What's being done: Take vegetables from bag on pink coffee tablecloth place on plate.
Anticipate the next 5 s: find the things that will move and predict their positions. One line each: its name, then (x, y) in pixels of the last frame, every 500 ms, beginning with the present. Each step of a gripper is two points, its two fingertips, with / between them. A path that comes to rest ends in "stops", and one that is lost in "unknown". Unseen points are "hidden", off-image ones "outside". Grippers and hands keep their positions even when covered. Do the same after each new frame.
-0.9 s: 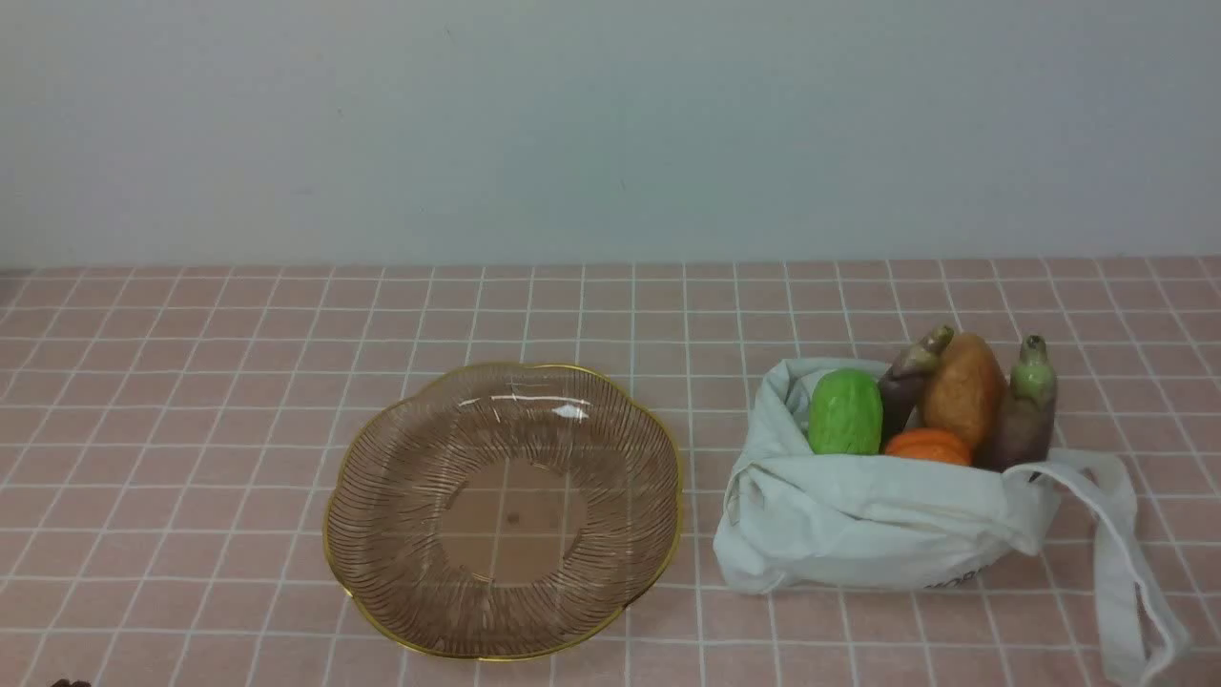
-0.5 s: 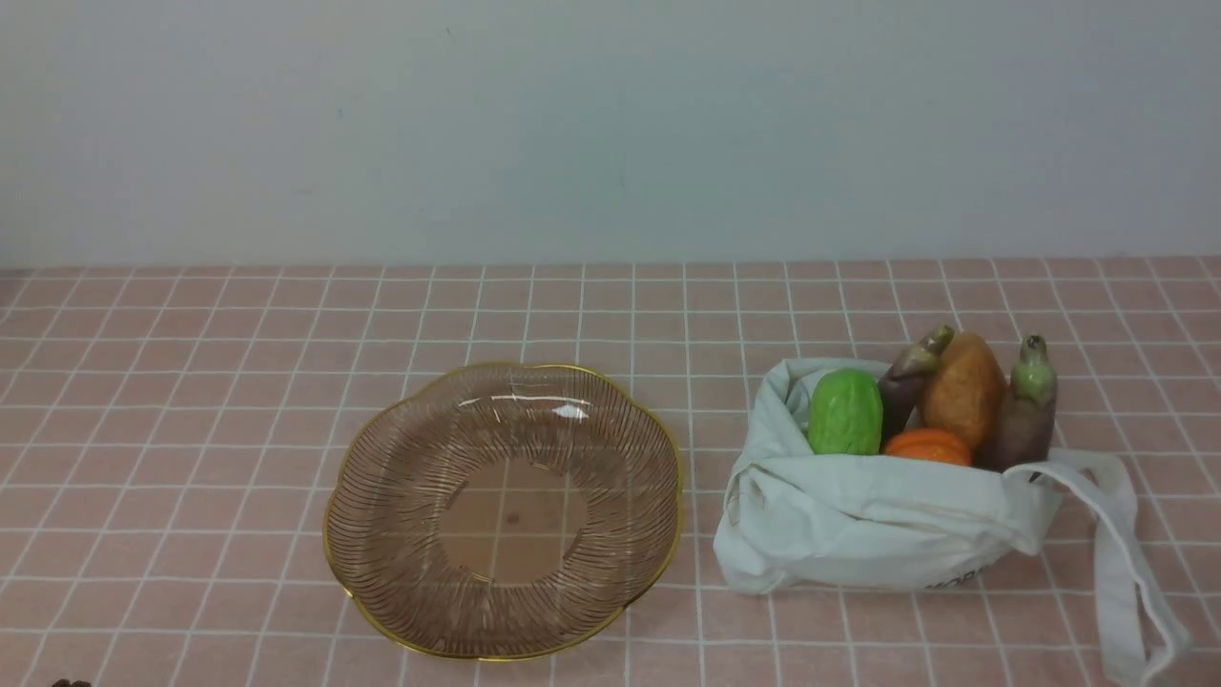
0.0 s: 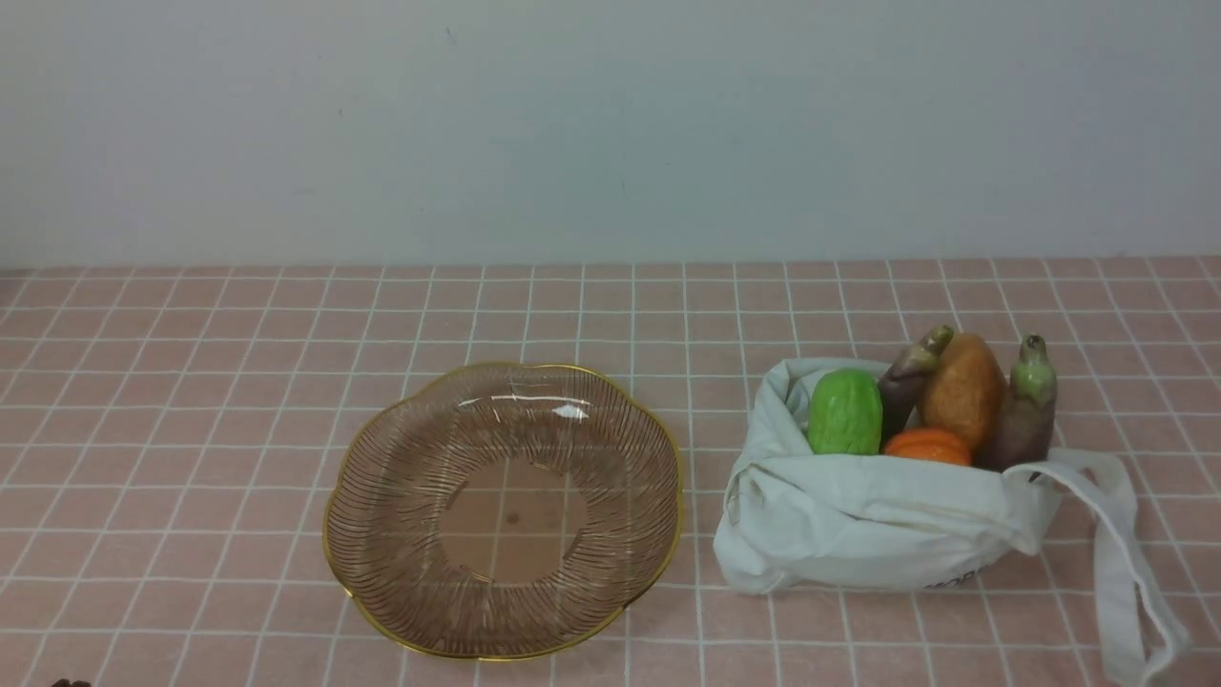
purple eggplant with green stem: (1019, 427) (1019, 427) (1019, 427) (1019, 427) (1014, 427) (1043, 326) (868, 284) (562, 367) (530, 448) (528, 516) (521, 519)
robot's right gripper: outside outside outside (1116, 316)/(1152, 321) (992, 374)/(1052, 385) (1058, 283)/(1092, 285) (961, 17)/(993, 23) (474, 362)/(504, 353) (434, 392)/(502, 370) (744, 101)/(770, 92) outside

